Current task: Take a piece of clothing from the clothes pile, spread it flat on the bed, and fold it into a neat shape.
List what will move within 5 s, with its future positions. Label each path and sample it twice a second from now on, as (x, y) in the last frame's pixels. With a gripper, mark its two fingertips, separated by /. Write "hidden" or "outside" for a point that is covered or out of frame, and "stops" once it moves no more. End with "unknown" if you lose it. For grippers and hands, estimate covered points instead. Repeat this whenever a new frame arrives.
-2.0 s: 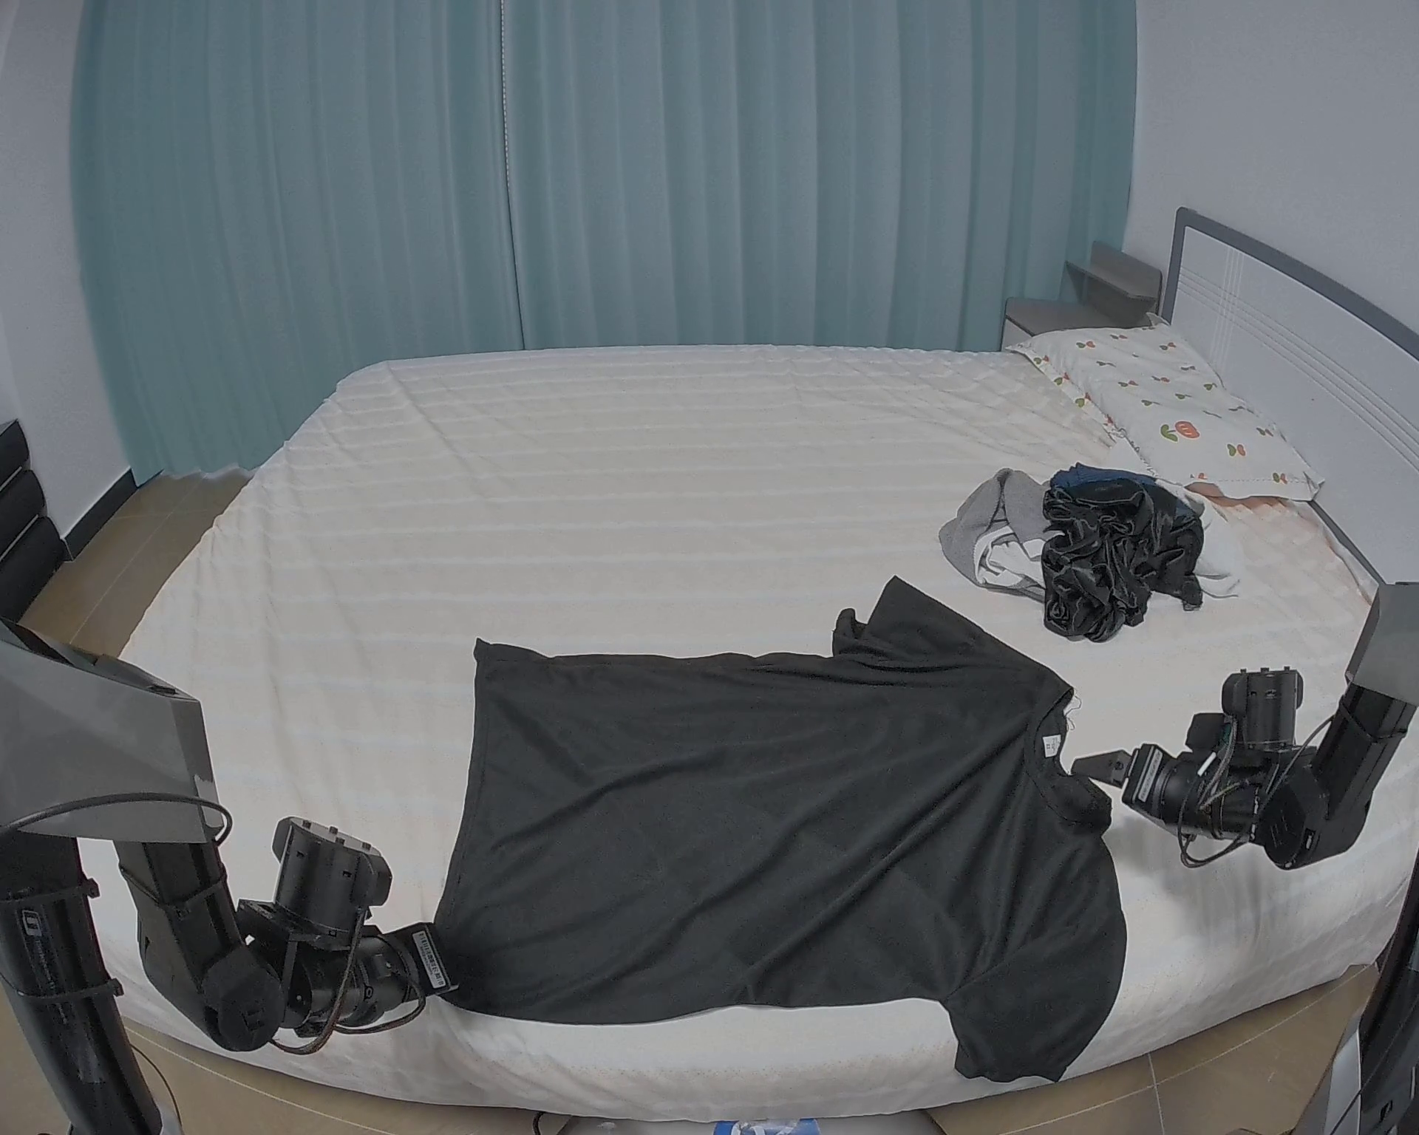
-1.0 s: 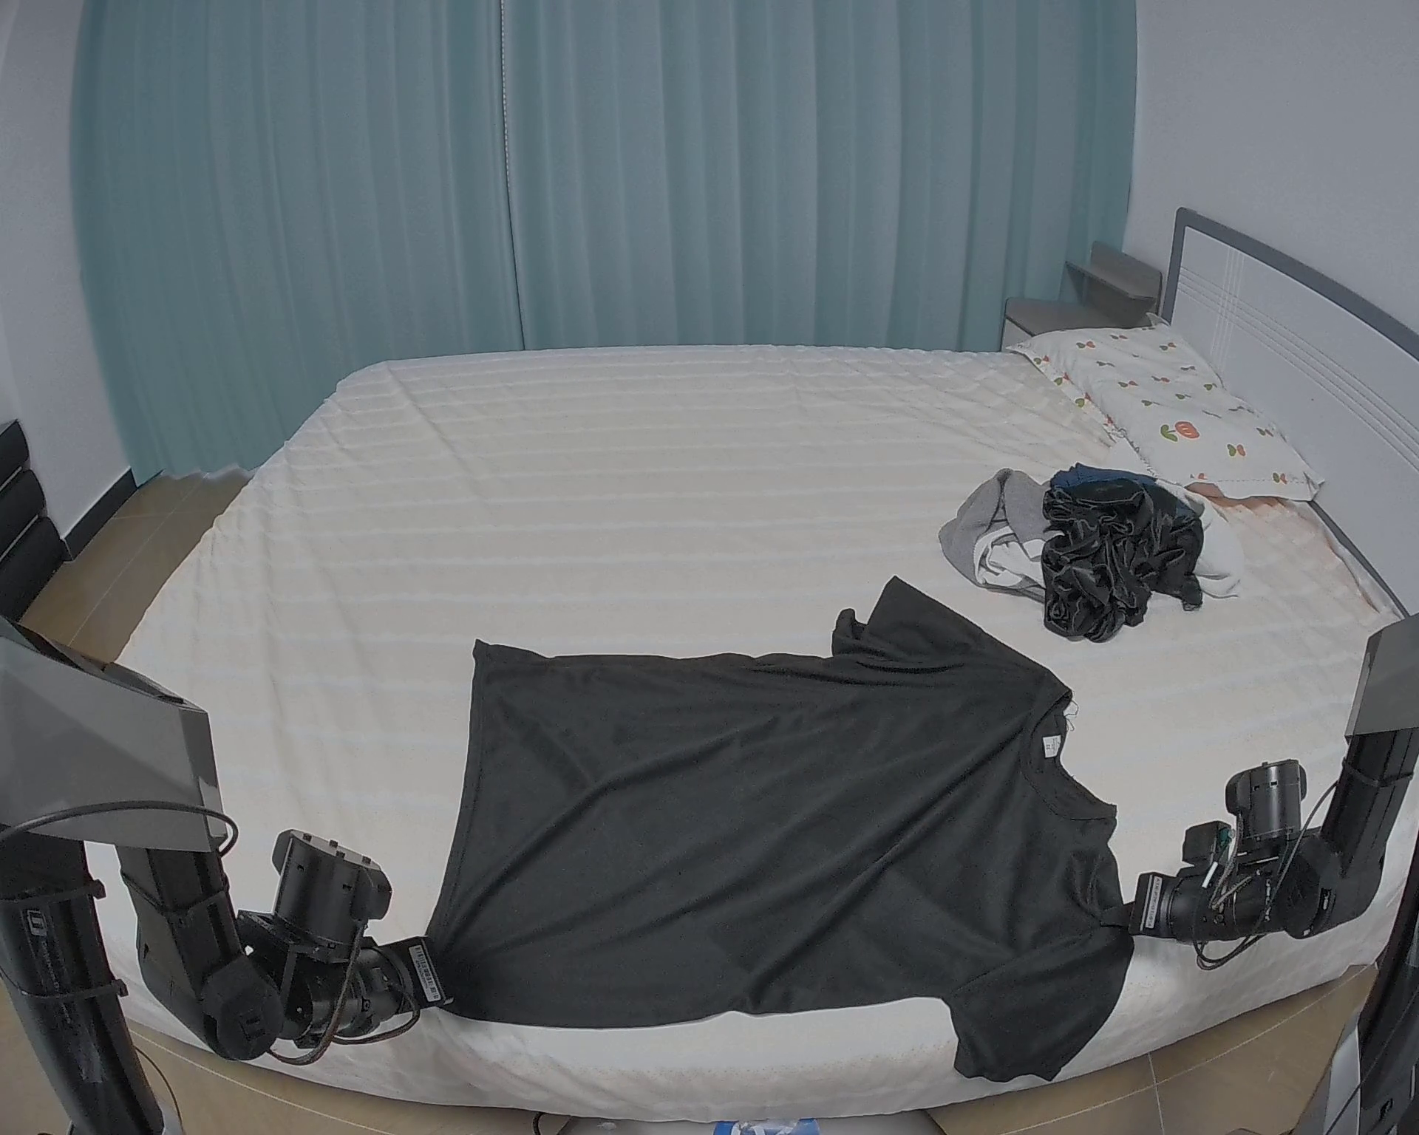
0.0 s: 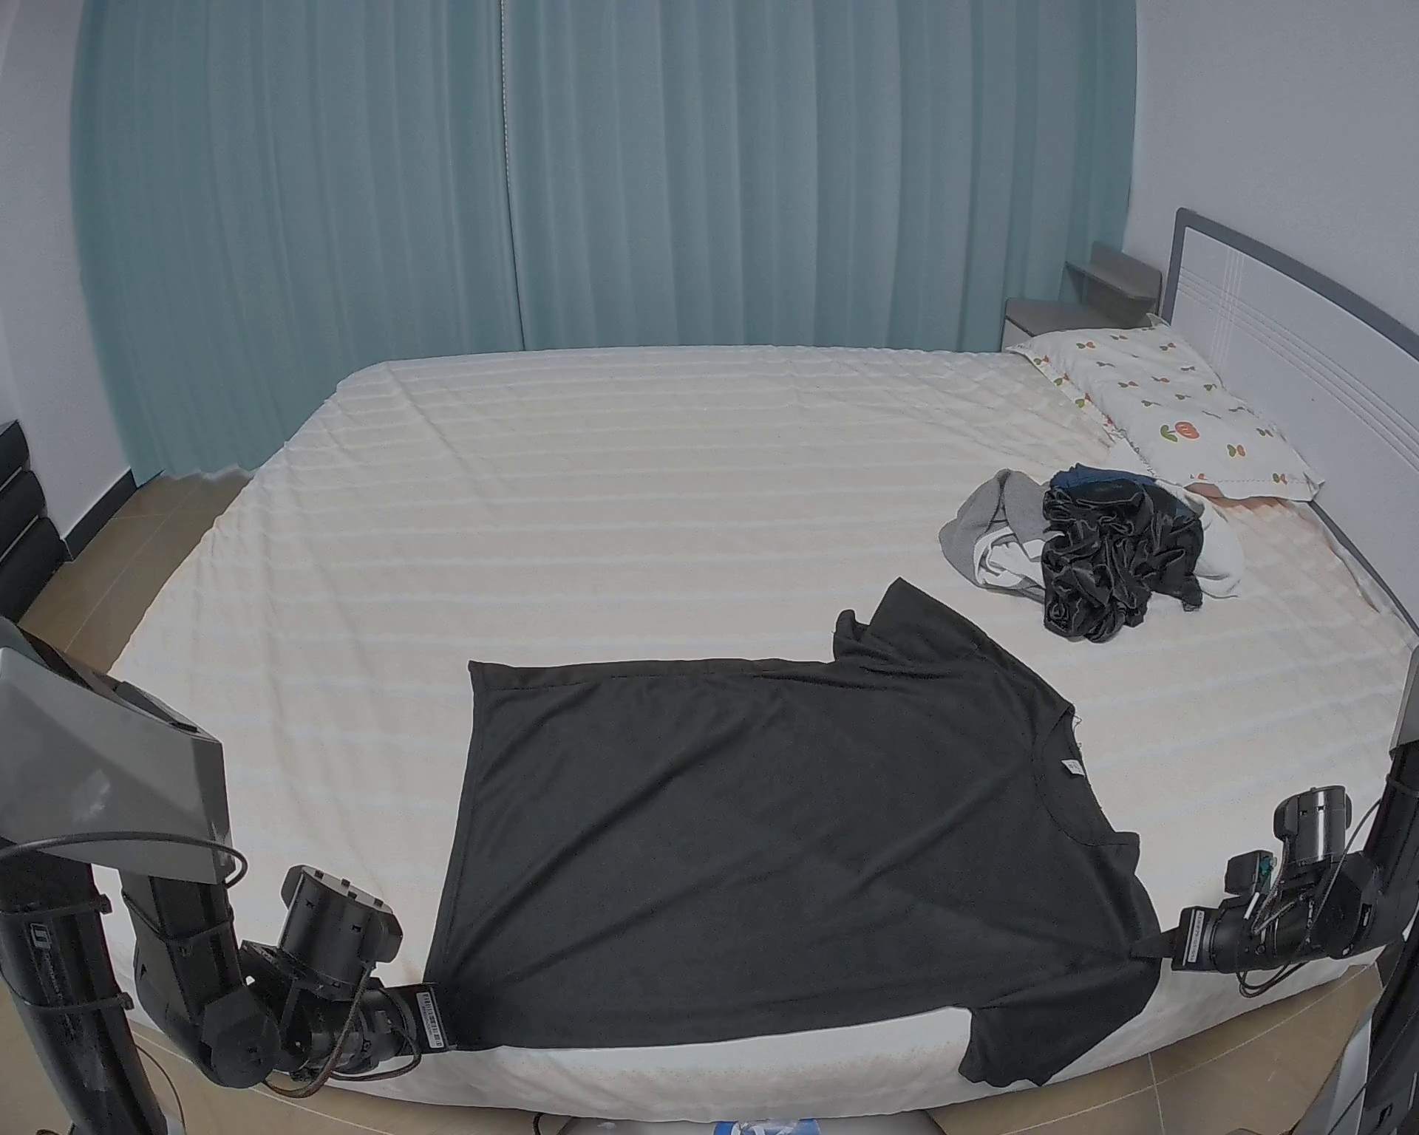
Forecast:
black T-shirt: (798, 854) (796, 838) (794, 822) (792, 807) (770, 809) (749, 811) stops
robot's left gripper: (411, 1018)/(454, 1014) (379, 997)/(480, 987) (380, 1005)/(478, 987) (406, 1007)/(496, 969) (425, 1017)/(509, 970) (385, 1007)/(460, 962) (381, 971)/(450, 924) (390, 969)/(459, 924) (405, 932)/(409, 929) stops
robot's right gripper: (1133, 939)/(1174, 944) (1139, 893)/(1195, 923) (1152, 884)/(1207, 912) (1140, 890)/(1197, 914) (1112, 897)/(1169, 926) (1069, 857)/(1125, 899) (1048, 873)/(1106, 914) (1048, 873)/(1105, 914) (1051, 869)/(1111, 905) (1052, 855)/(1113, 886) (1043, 859)/(1103, 888)

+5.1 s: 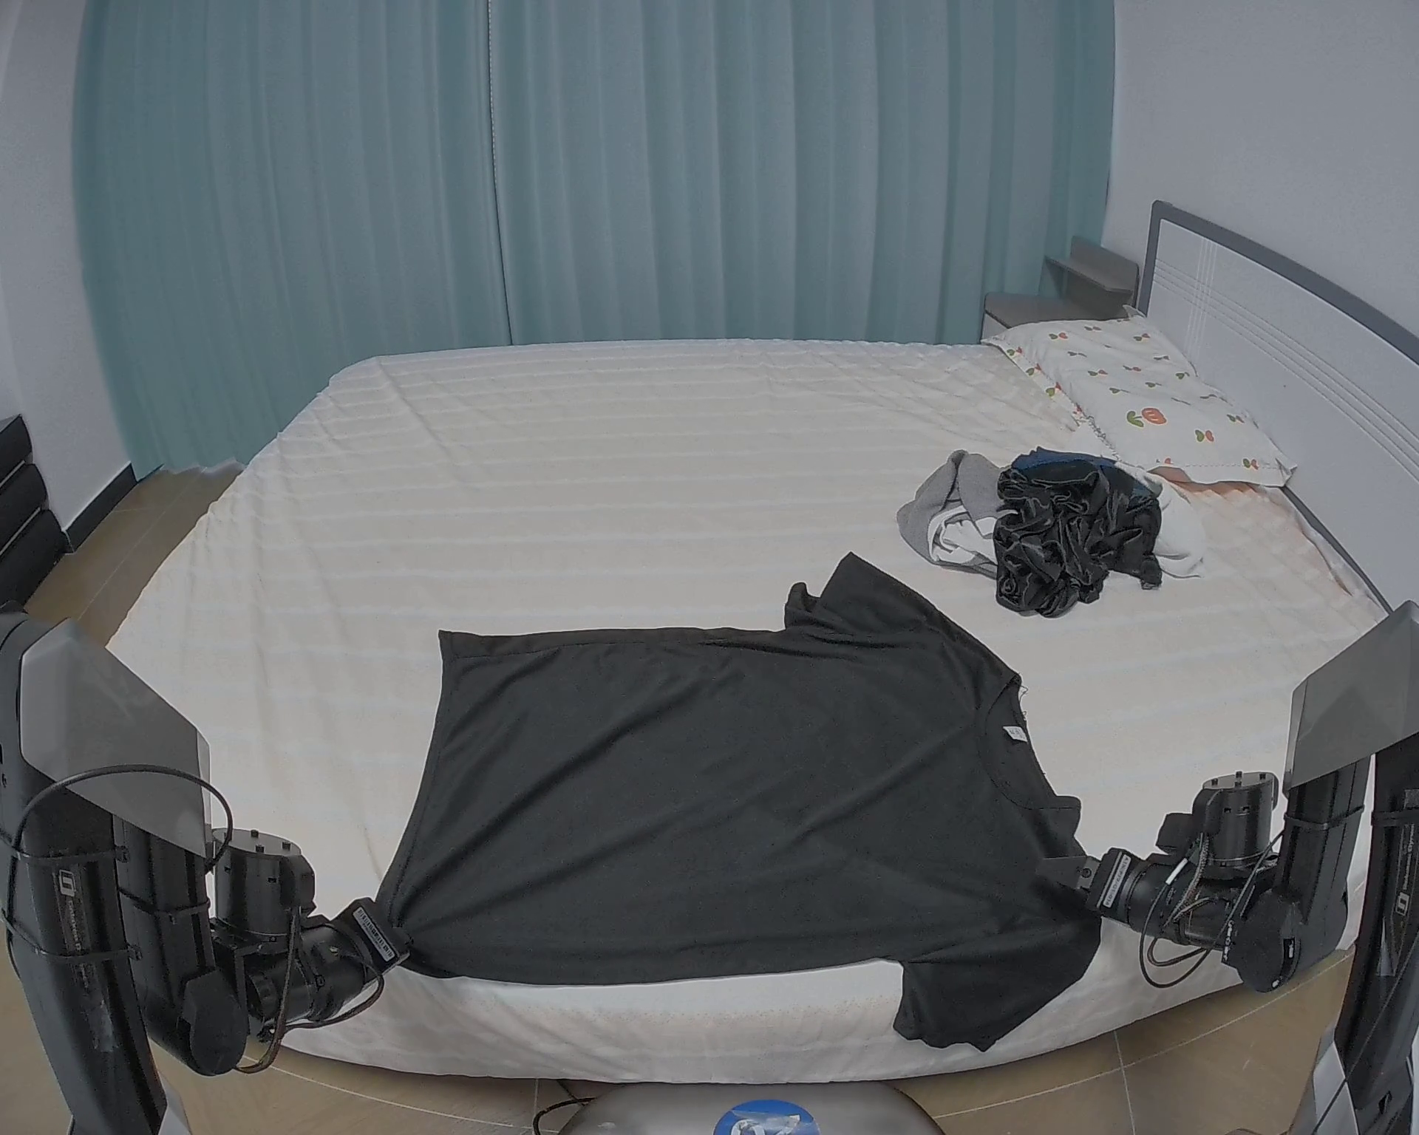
black T-shirt: (749, 811) (749, 807) (747, 800) (745, 794) (745, 794) (745, 794) (745, 794) (748, 799) (750, 807) (755, 825) (758, 849)
robot's left gripper: (401, 939)/(405, 936) (398, 925)/(402, 922) (399, 920)/(403, 916) (399, 924)/(403, 920) (394, 924)/(398, 921) (394, 924)/(398, 921) (394, 926)/(397, 922) (386, 921)/(389, 918) (369, 912)/(373, 908) (369, 939)/(374, 936) (370, 1006)/(375, 1004)
robot's right gripper: (1046, 860)/(1095, 884) (1070, 820)/(1073, 821) (1051, 759)/(1063, 766) (1059, 762)/(1113, 796) (1041, 867)/(1100, 883) (1023, 876)/(1083, 890) (1047, 886)/(1056, 889) (1091, 900)/(1094, 902) (1116, 929)/(1120, 930) (1138, 968)/(1142, 968) (1150, 989)/(1153, 988)

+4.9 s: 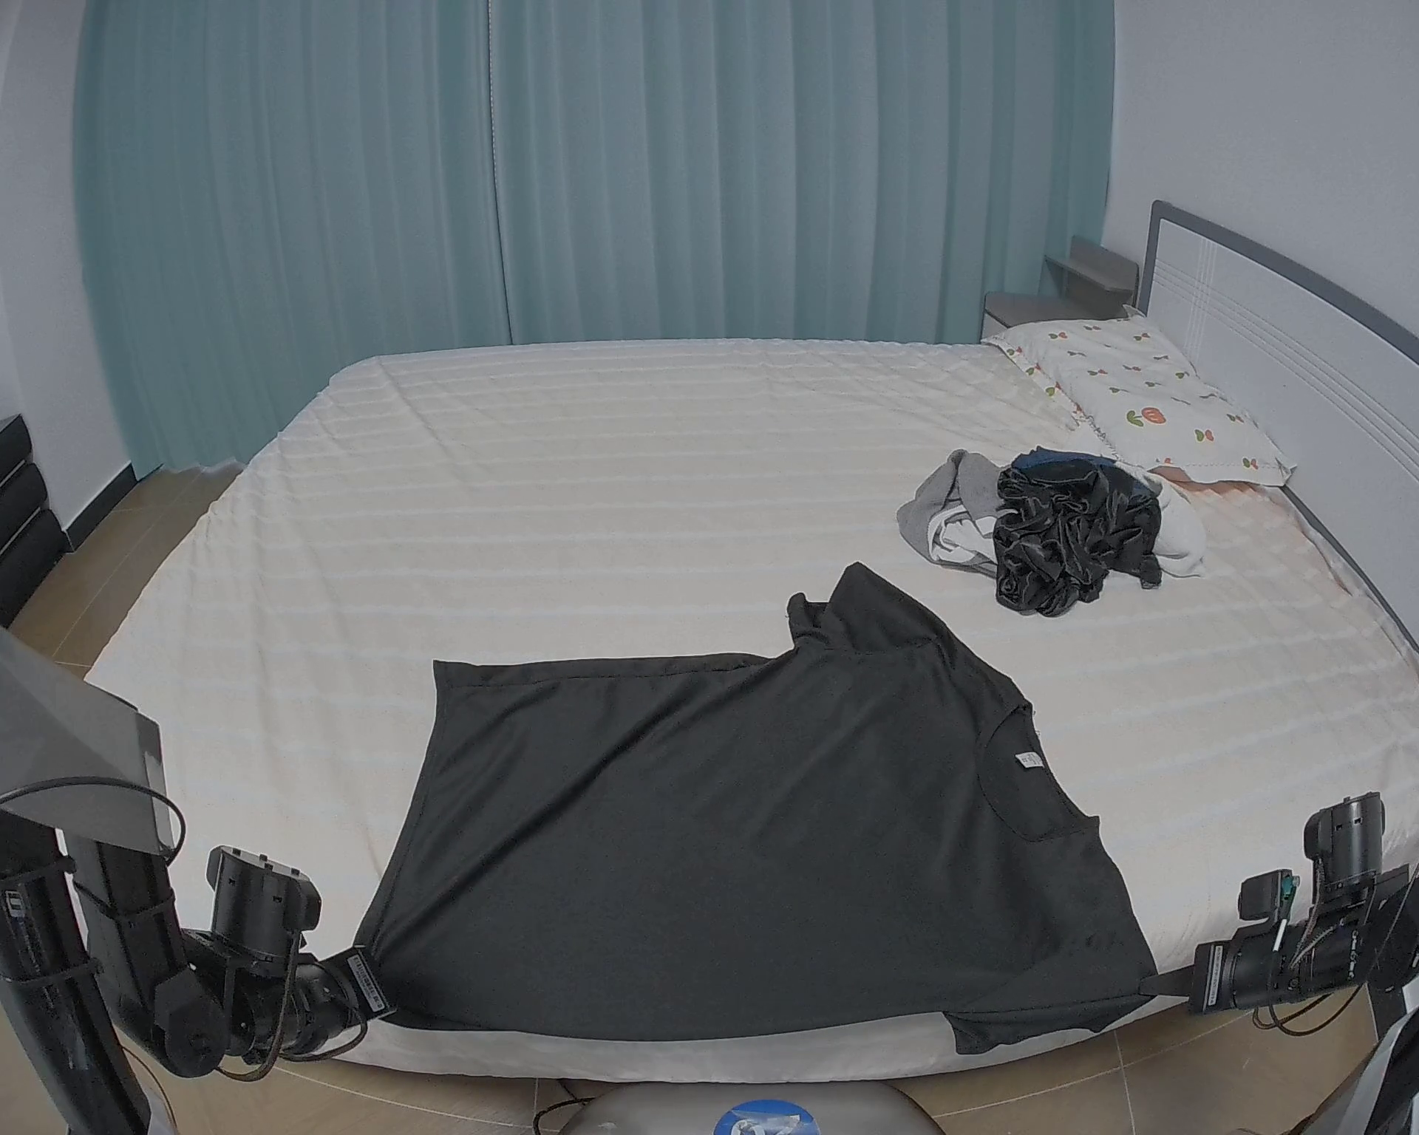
black T-shirt: (758, 851) (757, 839) (756, 827) (758, 807) stops
robot's left gripper: (371, 998)/(377, 996) (366, 1039)/(371, 1038) (367, 971)/(373, 969) (385, 859)/(390, 855) (404, 825)/(408, 821) (406, 821)/(409, 816) (391, 848)/(437, 775) (378, 854)/(419, 767) stops
robot's right gripper: (1148, 981)/(1151, 980) (1160, 1008)/(1164, 1007) (1169, 938)/(1172, 938) (1155, 824)/(1158, 824) (1109, 784)/(1112, 785) (1085, 759)/(1088, 760) (1042, 739)/(1097, 773) (1028, 722)/(1078, 799) (998, 775)/(1045, 857) (973, 791)/(1021, 868) (968, 799)/(1021, 870)

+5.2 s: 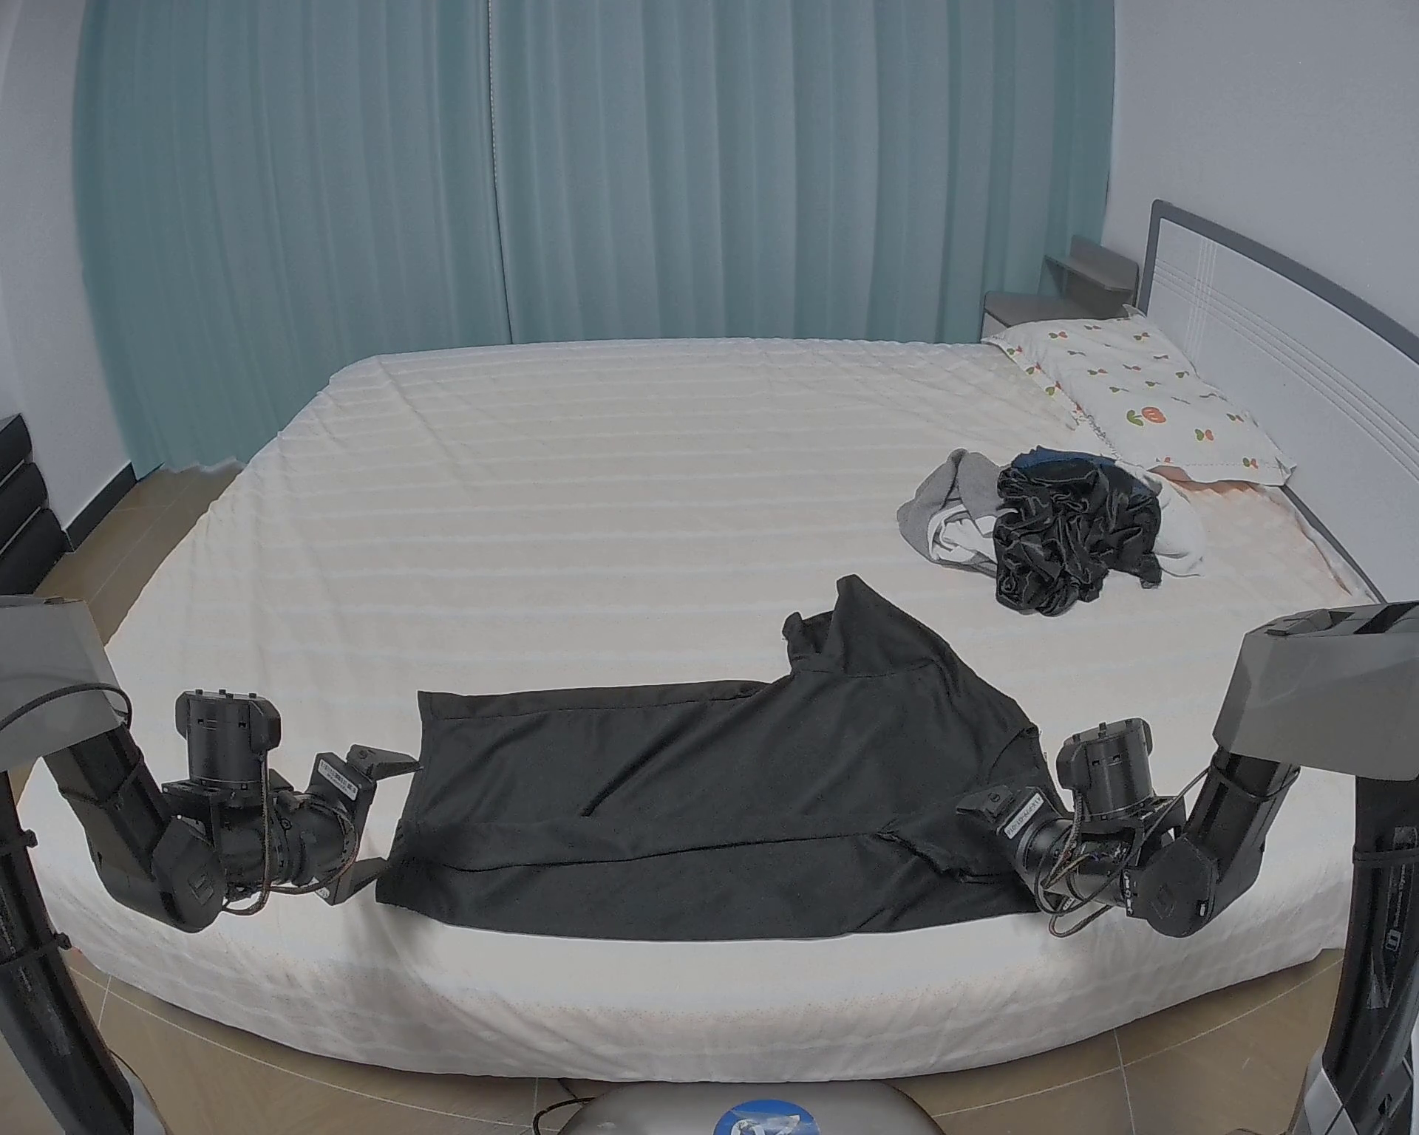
robot's left gripper: (387, 859)/(415, 764) (387, 858)/(416, 764) (387, 860)/(416, 765) (387, 860)/(416, 765) (388, 861)/(417, 766) (388, 862)/(418, 769) (389, 863)/(419, 769) (388, 862)/(417, 768) (404, 864)/(438, 770) (420, 854)/(457, 761) (432, 872)/(481, 786)
robot's right gripper: (970, 798)/(1022, 868) (1009, 811)/(1012, 815) (1020, 824)/(1024, 827) (994, 834)/(1064, 880) (998, 774)/(1067, 827) (1005, 758)/(1064, 803) (1038, 778)/(1041, 781) (1031, 732)/(1079, 779) (1040, 728)/(1092, 783) (1022, 741)/(1077, 798) (1009, 750)/(1066, 805)

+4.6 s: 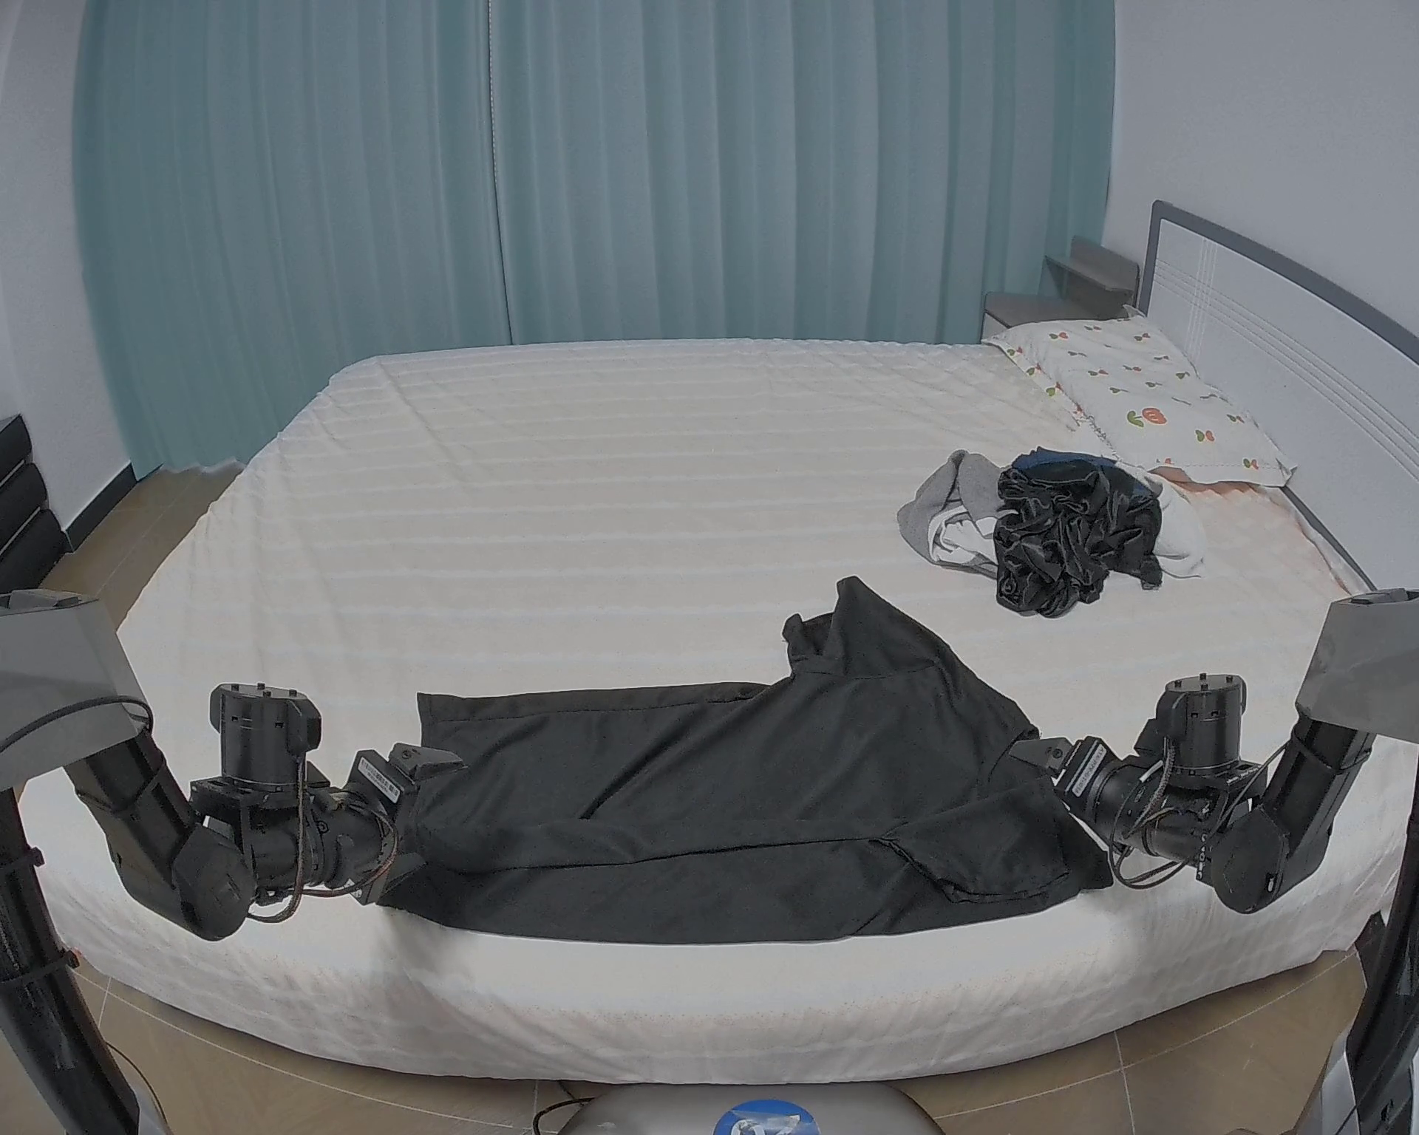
robot's left gripper: (422, 856)/(461, 763) (433, 883)/(488, 801) (456, 914)/(524, 840) (453, 875)/(515, 799) (405, 814)/(446, 727) (386, 805)/(417, 715) (388, 851)/(449, 782) (424, 831)/(446, 811) (413, 803)/(416, 799) stops

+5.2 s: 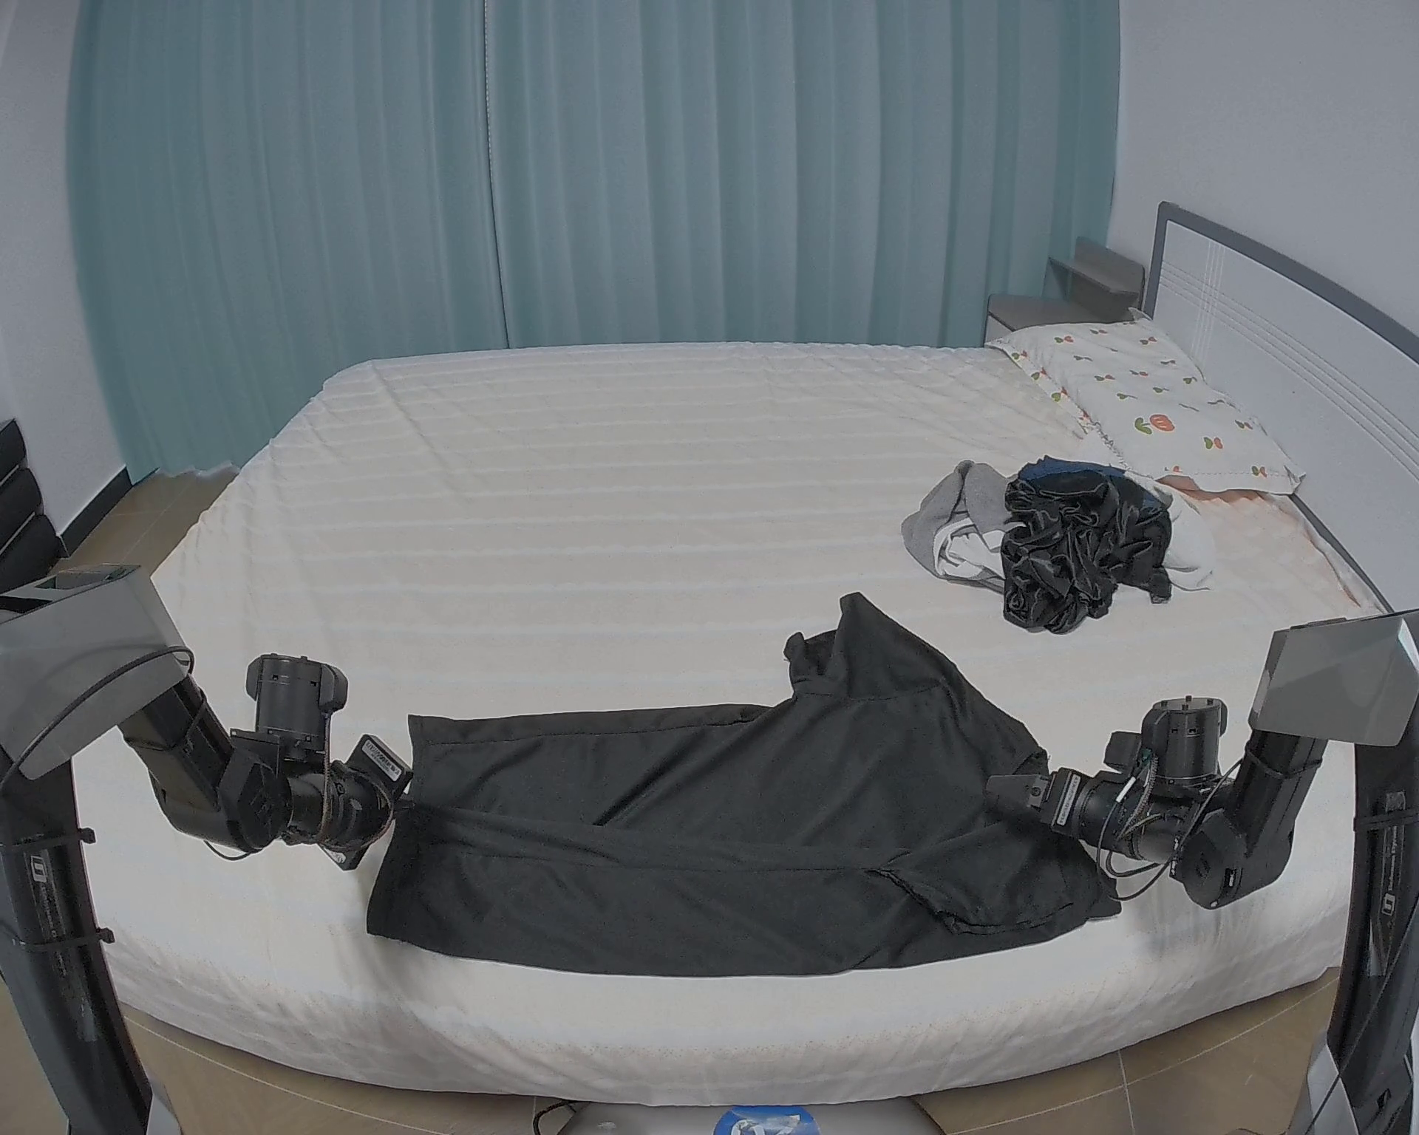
black T-shirt: (754, 831) (754, 831) (754, 829) (751, 824) (749, 820) (749, 818) (749, 817) (749, 808) (749, 791) stops
robot's left gripper: (406, 804)/(409, 800) (406, 807)/(409, 803) (405, 812)/(408, 808) (395, 814)/(398, 810) (387, 811)/(389, 807) (375, 842)/(414, 781) (361, 821)/(407, 736) (376, 896)/(424, 809) (409, 930)/(463, 847) (404, 953)/(465, 875) (405, 926)/(462, 850)
robot's right gripper: (994, 778)/(1054, 800) (1027, 791)/(1030, 792) (1046, 763)/(1049, 765) (1049, 758)/(1052, 760) (1050, 745)/(1053, 747) (1017, 743)/(1067, 771) (1062, 746)/(1108, 799) (1077, 797)/(1122, 863) (1070, 776)/(1096, 860) (1031, 795)/(1056, 879) (988, 795)/(1018, 873)

